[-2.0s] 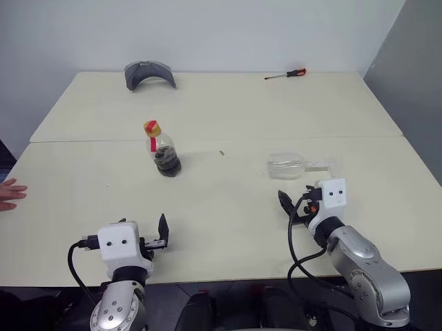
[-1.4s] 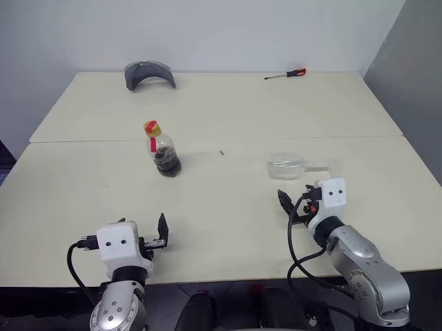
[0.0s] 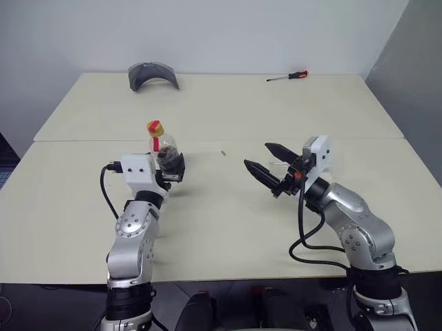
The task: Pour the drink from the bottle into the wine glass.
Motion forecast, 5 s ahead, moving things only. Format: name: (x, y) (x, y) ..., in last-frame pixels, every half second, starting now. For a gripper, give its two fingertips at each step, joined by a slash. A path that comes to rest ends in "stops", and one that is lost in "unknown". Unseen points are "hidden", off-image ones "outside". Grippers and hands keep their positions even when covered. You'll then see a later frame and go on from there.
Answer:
plastic bottle with dark drink: (164, 152) (164, 152) (166, 152) (182, 152) (213, 154) (228, 159) (234, 162) (238, 162) (238, 163) (236, 168) (233, 174)
yellow bottle cap with red tape: (153, 128) (153, 128) (155, 128) (173, 129) (210, 128) (226, 133) (234, 136) (238, 136) (238, 136) (235, 142) (232, 147)
left gripper: (149, 152)/(182, 153) (148, 144)/(180, 143) (154, 141)/(183, 140) (173, 141)/(194, 143) (212, 143)/(227, 152) (232, 146)/(244, 157) (241, 149)/(252, 160) (245, 149)/(255, 160) (246, 150)/(256, 161) (245, 156)/(254, 169) (245, 162)/(252, 176)
right gripper: (244, 161)/(264, 143) (244, 161)/(266, 145) (243, 159)/(266, 144) (234, 153)/(256, 137) (215, 139)/(234, 121) (223, 133)/(238, 117) (235, 127)/(241, 120) (234, 129)/(244, 118) (229, 139)/(241, 122) (226, 144)/(233, 129) (222, 150)/(225, 136)

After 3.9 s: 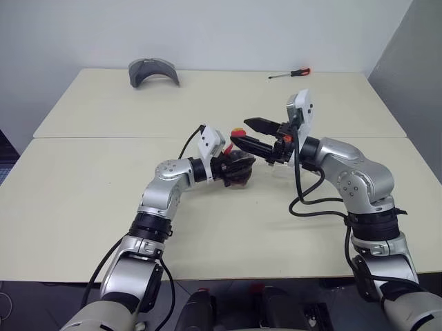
plastic bottle with dark drink: (239, 161) (236, 167) (234, 173) (227, 184) (215, 181) (221, 168) (225, 165) (225, 165) (223, 187) (217, 201) (216, 174)
yellow bottle cap with red tape: (238, 135) (235, 140) (232, 146) (225, 156) (212, 152) (218, 140) (223, 137) (223, 137) (221, 159) (214, 171) (213, 145)
left gripper: (246, 149)/(256, 160) (245, 155)/(254, 167) (245, 161)/(252, 174) (242, 172)/(247, 187) (230, 169)/(236, 183) (233, 156)/(240, 169) (237, 154)/(244, 166) (237, 153)/(244, 166) (238, 176)/(242, 190) (233, 187)/(237, 203) (229, 161)/(235, 174)
right gripper: (230, 138)/(243, 121) (227, 143)/(235, 128) (223, 149)/(227, 135) (225, 162)/(221, 142) (240, 170)/(237, 139) (226, 145)/(238, 119) (212, 140)/(229, 116) (211, 139)/(220, 125) (214, 164)/(214, 151) (224, 170)/(218, 141) (237, 145)/(244, 117)

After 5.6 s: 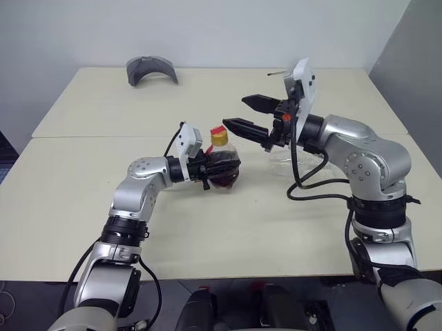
plastic bottle with dark drink: (223, 163) (224, 164) (224, 164) (224, 164) (224, 164) (224, 164) (226, 162) (225, 161) (225, 163) (224, 163) (225, 192)
yellow bottle cap with red tape: (219, 134) (221, 136) (221, 136) (222, 136) (222, 136) (222, 135) (223, 132) (223, 131) (222, 131) (219, 130) (240, 117)
left gripper: (234, 150)/(241, 162) (235, 152)/(242, 164) (235, 151)/(242, 164) (236, 152)/(242, 164) (236, 152)/(243, 164) (236, 152)/(243, 165) (237, 150)/(244, 163) (236, 150)/(243, 162) (237, 151)/(244, 163) (235, 152)/(243, 164) (240, 181)/(244, 197)
right gripper: (222, 121)/(241, 99) (203, 139)/(221, 114) (227, 136)/(245, 113) (240, 134)/(258, 113) (215, 136)/(234, 113) (232, 139)/(249, 116) (222, 139)/(239, 115) (198, 139)/(215, 114) (204, 128)/(211, 118) (200, 131)/(202, 119) (224, 123)/(224, 108)

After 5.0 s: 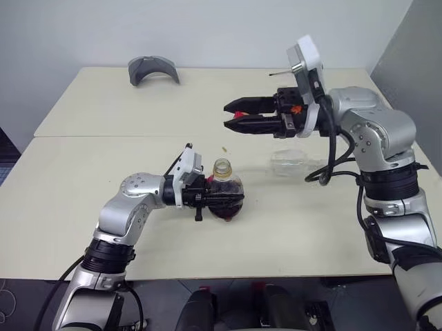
plastic bottle with dark drink: (225, 192) (223, 191) (239, 183) (227, 178) (188, 157) (153, 138) (148, 137) stops
yellow bottle cap with red tape: (240, 117) (315, 167) (333, 212) (334, 213) (334, 213) hidden hidden hidden (334, 213) stops
left gripper: (240, 181)/(244, 197) (238, 181)/(242, 196) (254, 174)/(258, 188) (240, 167)/(246, 180) (190, 144)/(204, 153) (143, 126)/(164, 129) (144, 132)/(165, 136) (166, 148)/(186, 160) (189, 165)/(208, 183) (223, 186)/(235, 213) (239, 196)/(246, 228)
right gripper: (224, 123)/(224, 108) (299, 163)/(306, 156) (325, 201)/(337, 201) (302, 189)/(329, 179) (262, 177)/(283, 154) (226, 174)/(244, 149) (229, 171)/(250, 148) (251, 174)/(271, 150) (272, 176)/(292, 152) (297, 177)/(314, 150) (310, 175)/(321, 146)

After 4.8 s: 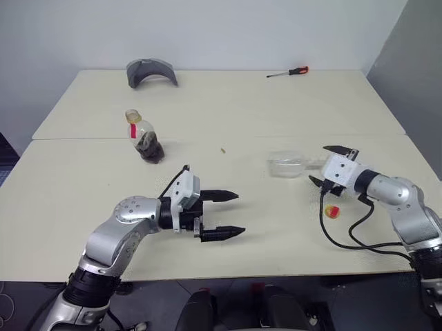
clear wine glass: (302, 165) (302, 165) (302, 165) (284, 153) (244, 139) (217, 133) (228, 143) stops
left gripper: (239, 197)/(246, 229) (240, 196)/(247, 228) (239, 194)/(247, 225) (232, 199)/(242, 230) (193, 203)/(213, 218) (164, 200)/(192, 203) (166, 193)/(195, 197) (168, 187)/(197, 192) (166, 181)/(194, 185) (163, 174)/(191, 178) (144, 164)/(175, 166)
right gripper: (309, 176)/(323, 147) (312, 174)/(318, 145) (313, 168)/(315, 149) (297, 158)/(301, 146) (247, 152)/(252, 147) (212, 151)/(218, 149) (221, 159)/(227, 156) (217, 157)/(224, 154) (231, 165)/(244, 157) (251, 176)/(269, 161) (258, 181)/(275, 159)

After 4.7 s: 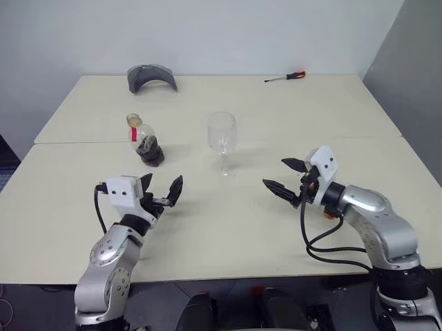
plastic bottle with dark drink: (148, 137) (148, 137) (148, 137) (148, 137) (148, 137) (152, 138) (167, 121) (185, 95) (185, 91) (186, 89) (190, 87)
left gripper: (152, 173)/(182, 175) (139, 158)/(171, 160) (126, 143)/(160, 145) (129, 136)/(161, 138) (135, 131)/(166, 133) (141, 130)/(165, 132) (159, 111)/(178, 117) (184, 84)/(197, 96) (190, 80)/(198, 93) (197, 77)/(200, 92) (200, 76)/(204, 91)
right gripper: (262, 180)/(281, 160) (255, 182)/(271, 158) (247, 185)/(261, 156) (247, 178)/(262, 150) (246, 177)/(262, 150) (245, 173)/(262, 146) (244, 150)/(263, 126) (239, 122)/(260, 100) (229, 121)/(249, 99) (221, 121)/(242, 99) (221, 120)/(242, 99)

